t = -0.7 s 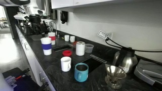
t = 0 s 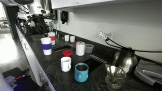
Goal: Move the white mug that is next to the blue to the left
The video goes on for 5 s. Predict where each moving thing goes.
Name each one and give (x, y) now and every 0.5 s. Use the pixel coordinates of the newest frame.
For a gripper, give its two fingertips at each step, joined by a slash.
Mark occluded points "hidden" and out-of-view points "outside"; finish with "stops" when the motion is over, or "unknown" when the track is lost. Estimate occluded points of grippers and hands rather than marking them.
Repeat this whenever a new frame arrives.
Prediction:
gripper: (47, 37)/(41, 35) (47, 37)/(42, 35) (55, 38)/(53, 35) (57, 38)/(56, 36) (58, 39)/(59, 36) (69, 48)/(73, 44) (71, 49)/(75, 45) (70, 52)/(76, 47) (67, 58)/(75, 53) (67, 62)/(76, 58) (71, 63)/(75, 61)

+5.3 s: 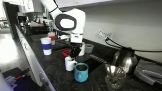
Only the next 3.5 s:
white ceramic mug: (70, 63) (69, 55) (62, 53) (59, 53) (57, 54) stops
gripper: (73, 62)/(74, 61) (71, 53)/(71, 53) (63, 50)/(63, 50) (59, 50)/(59, 50) (56, 51)/(56, 51) (56, 52)/(55, 50) (59, 48)/(57, 44) (59, 45)/(58, 41)

